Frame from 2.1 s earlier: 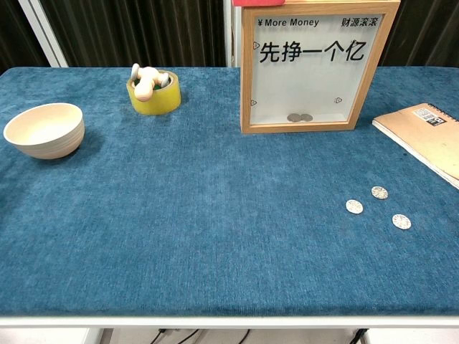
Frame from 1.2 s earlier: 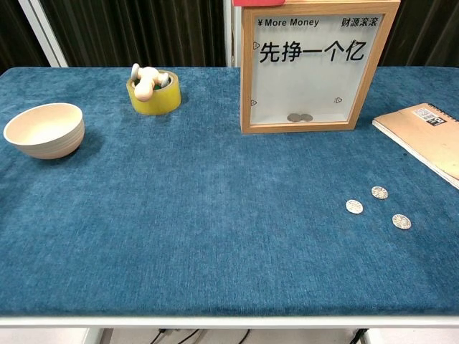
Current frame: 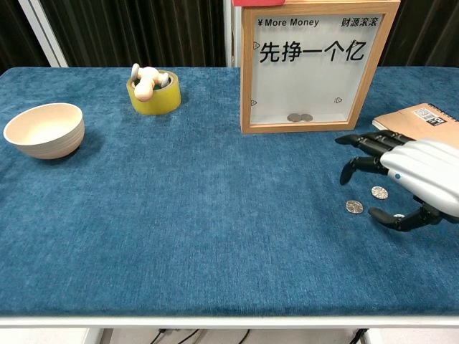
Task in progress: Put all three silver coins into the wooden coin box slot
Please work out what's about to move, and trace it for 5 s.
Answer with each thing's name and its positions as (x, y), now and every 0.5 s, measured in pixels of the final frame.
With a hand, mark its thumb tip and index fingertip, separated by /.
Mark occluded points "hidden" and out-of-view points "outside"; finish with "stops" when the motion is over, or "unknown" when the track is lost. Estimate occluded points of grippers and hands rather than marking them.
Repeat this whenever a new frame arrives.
black and silver robot hand: (370, 211)/(343, 183) (369, 217)/(348, 195) (369, 220)/(349, 201) (370, 218)/(352, 204) (365, 214)/(352, 204) (358, 210)/(347, 201) (356, 206)/(347, 198) (357, 200)/(354, 196) outside outside outside

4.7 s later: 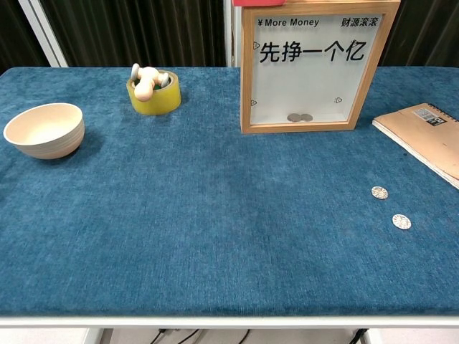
black and silver robot hand: outside outside outside outside outside outside outside (455, 179)/(422, 121) (419, 186)/(399, 168) (406, 199)/(379, 168) (400, 207)/(375, 179)

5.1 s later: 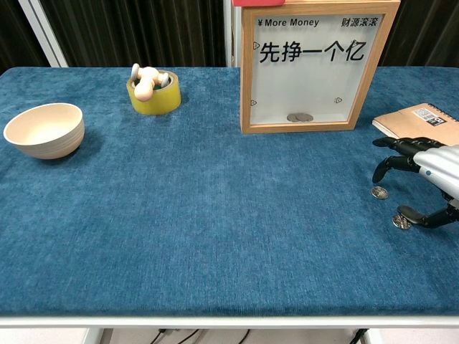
silver coin: (379, 193) (380, 191) (382, 193) (385, 196) (383, 193) (385, 185) hidden hidden hidden hidden hidden
black and silver robot hand: (399, 209)/(375, 181) (398, 209)/(376, 188) (394, 205)/(377, 190) (387, 199)/(378, 190) (385, 195)/(379, 190) (387, 186)/(382, 183) outside outside outside outside outside

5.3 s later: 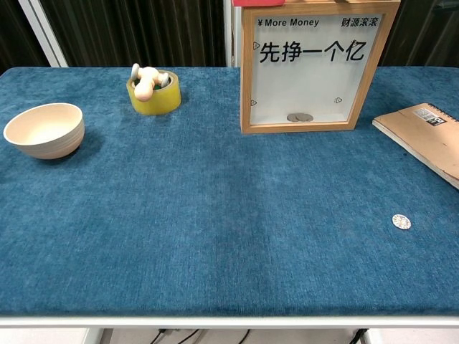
black and silver robot hand: outside outside outside outside outside (457, 210)/(433, 195) (444, 224)/(417, 200) (429, 238)/(401, 207) (423, 237)/(399, 214) (420, 235)/(397, 217) (415, 232)/(397, 218)

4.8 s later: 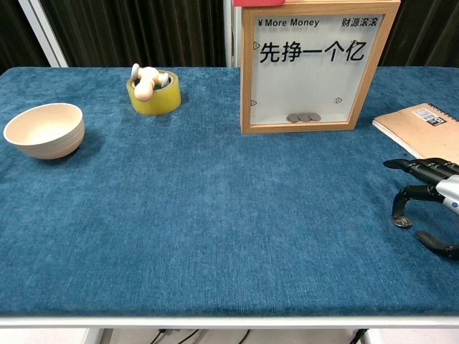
silver coin: (402, 221) (401, 220) (400, 218) (400, 218) (402, 218) (402, 215) (400, 211) (405, 193) hidden hidden hidden
black and silver robot hand: (417, 234)/(397, 218) (412, 229)/(396, 218) (403, 223)/(394, 217) (399, 221)/(385, 210) (403, 222)/(385, 204) (403, 219)/(395, 211) (402, 211)/(397, 209) (408, 194)/(403, 191) outside outside outside

